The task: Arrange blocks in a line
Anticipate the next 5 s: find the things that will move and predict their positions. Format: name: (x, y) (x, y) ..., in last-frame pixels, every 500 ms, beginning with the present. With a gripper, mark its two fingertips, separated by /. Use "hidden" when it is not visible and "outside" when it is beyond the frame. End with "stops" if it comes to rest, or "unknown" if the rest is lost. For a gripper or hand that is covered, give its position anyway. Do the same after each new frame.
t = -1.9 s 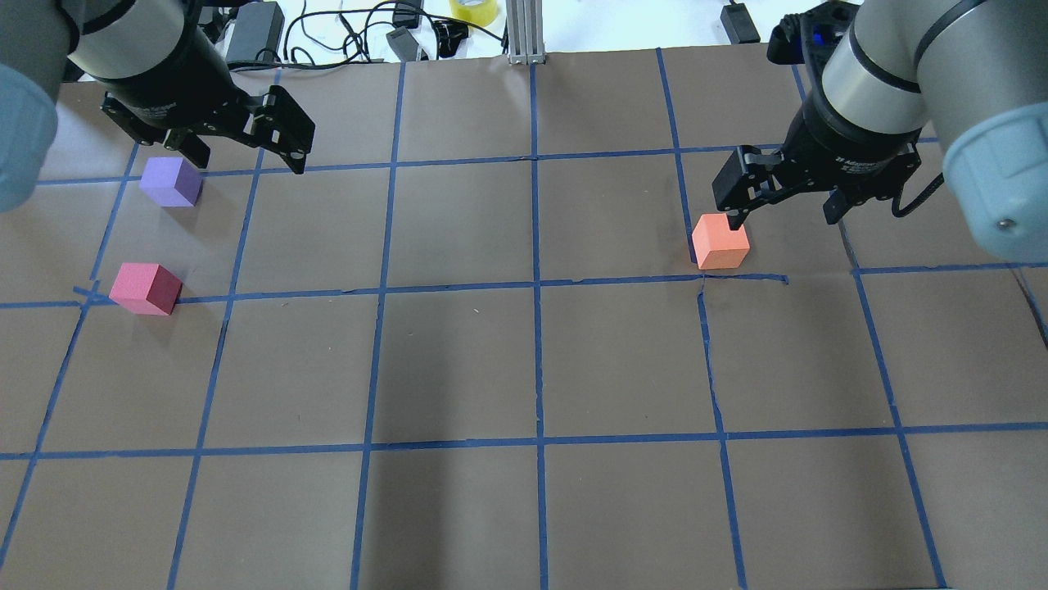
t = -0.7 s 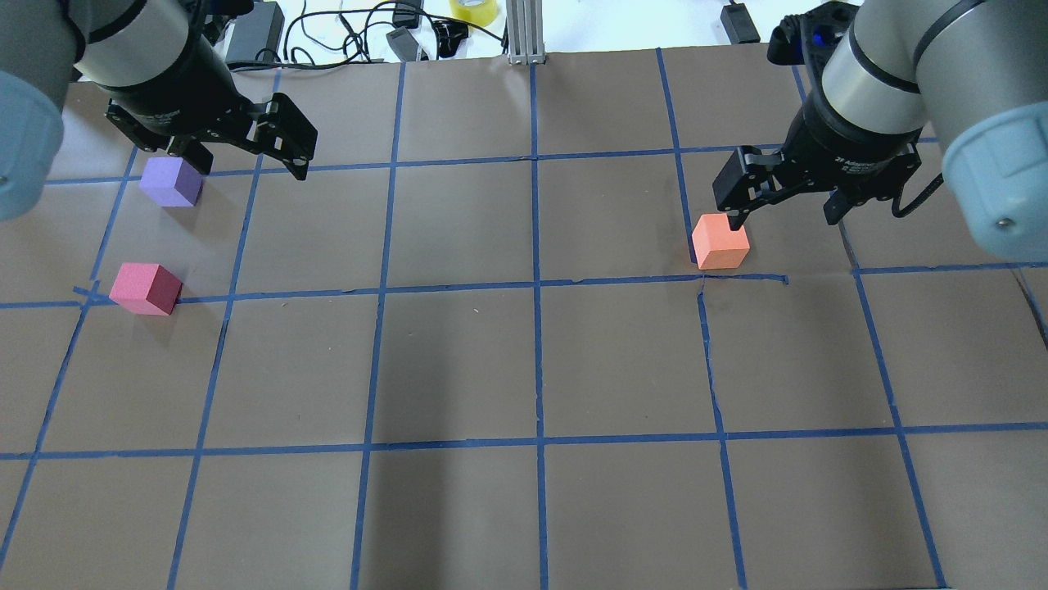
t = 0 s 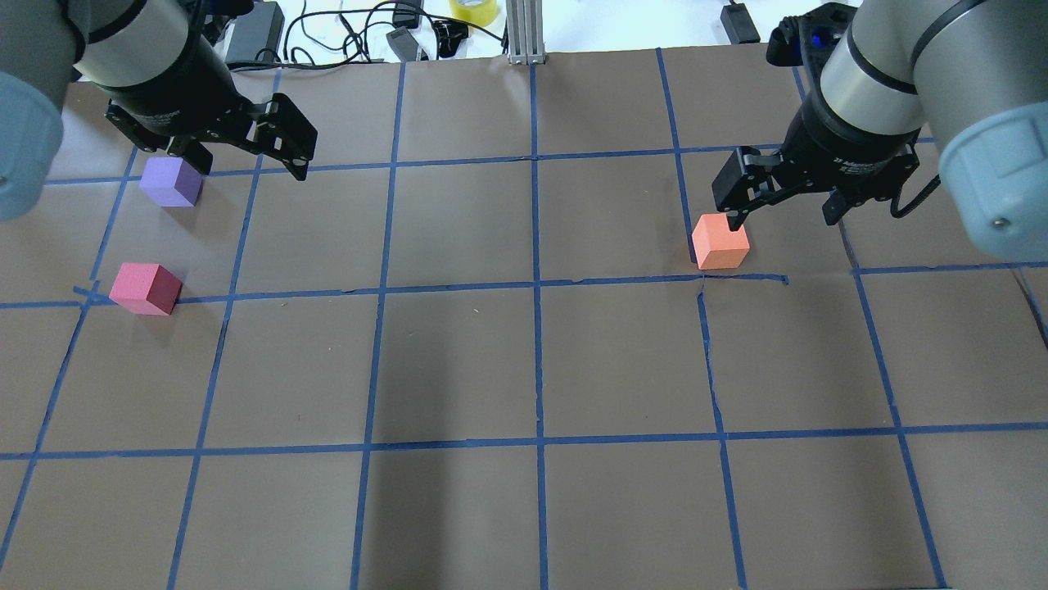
orange block: (720, 241) (720, 241) (720, 241) (720, 241) (720, 241) (720, 241) (720, 241) (720, 241) (721, 241) (718, 236) (655, 217)
robot's right gripper: (735, 222)/(823, 217) (735, 223)/(821, 220) (721, 215)/(801, 211) (703, 199)/(772, 189) (706, 202)/(764, 185) (703, 215)/(759, 203) (698, 226)/(754, 218) (696, 234)/(751, 226) (695, 240)/(748, 233) (700, 235)/(733, 232) (641, 210)/(676, 209)

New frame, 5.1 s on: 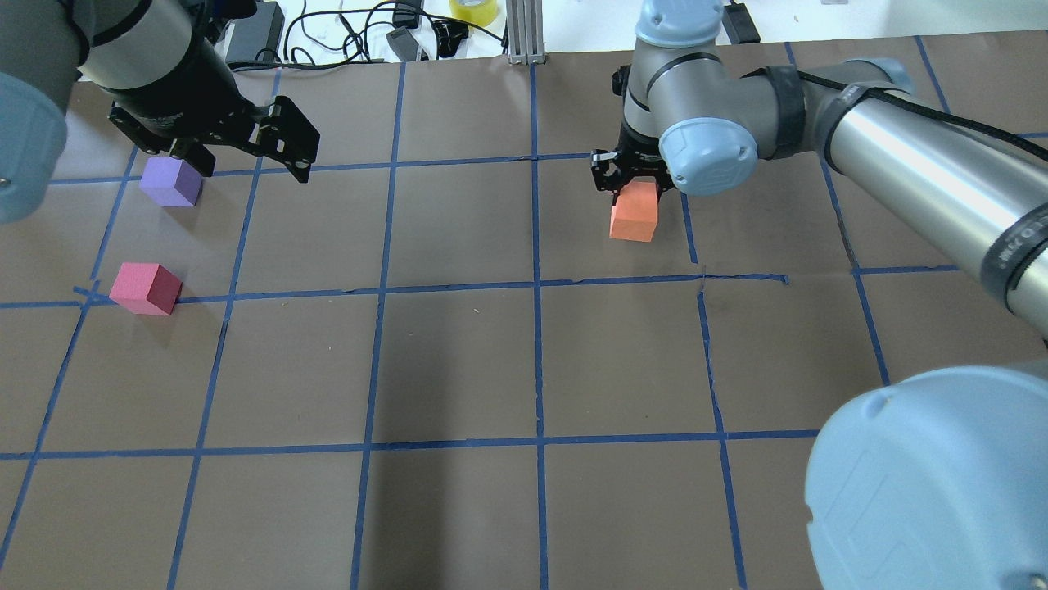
orange block: (634, 211) (553, 221) (510, 240) (497, 248) stops
robot's left gripper: (208, 168)/(298, 173) (208, 168)/(298, 173) (207, 166)/(297, 171) (193, 156)/(284, 159) (185, 155)/(276, 159) (213, 164)/(299, 167) (329, 166)/(404, 164) (435, 193)/(499, 186) (444, 224)/(503, 222) (449, 234)/(504, 233) (459, 216)/(503, 215)
robot's right gripper: (616, 207)/(652, 207) (531, 216)/(564, 215) (487, 243)/(518, 239) (477, 249)/(508, 245) (463, 237)/(515, 231) (498, 203)/(562, 194) (605, 188)/(678, 179) (674, 212)/(752, 203) (685, 208)/(765, 199) (689, 209)/(767, 192) (693, 193)/(778, 184)

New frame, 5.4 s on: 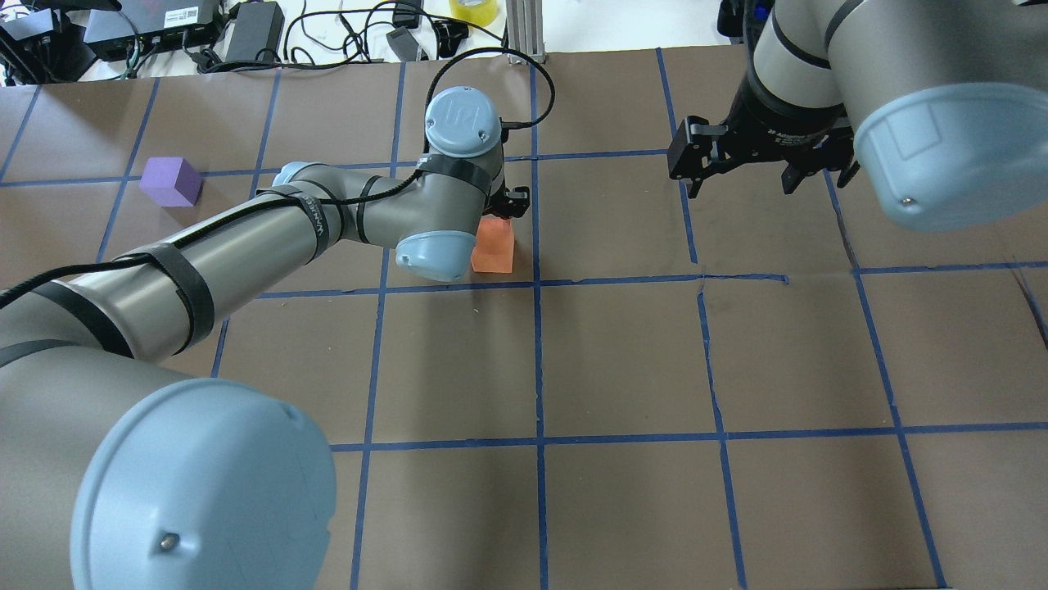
orange block: (493, 246) (493, 246) (493, 246) (490, 244) (443, 234) (333, 211) (220, 197) (142, 227) (127, 234) (135, 241) (141, 246)
robot's left gripper: (465, 228)/(494, 227) (454, 225)/(507, 222) (457, 242)/(511, 235) (465, 246)/(512, 240) (451, 225)/(483, 221) (345, 186)/(379, 178) (199, 198)/(234, 186) (121, 229)/(155, 217) (106, 238)/(138, 226) (119, 249)/(151, 238) (126, 253)/(157, 243)
robot's right gripper: (694, 190)/(782, 187) (691, 197)/(778, 196) (695, 206)/(784, 204) (696, 207)/(785, 204) (696, 207)/(785, 204) (696, 207)/(784, 204) (696, 207)/(784, 204) (696, 207)/(784, 204) (696, 207)/(784, 203) (712, 205)/(802, 199) (708, 204)/(797, 199)

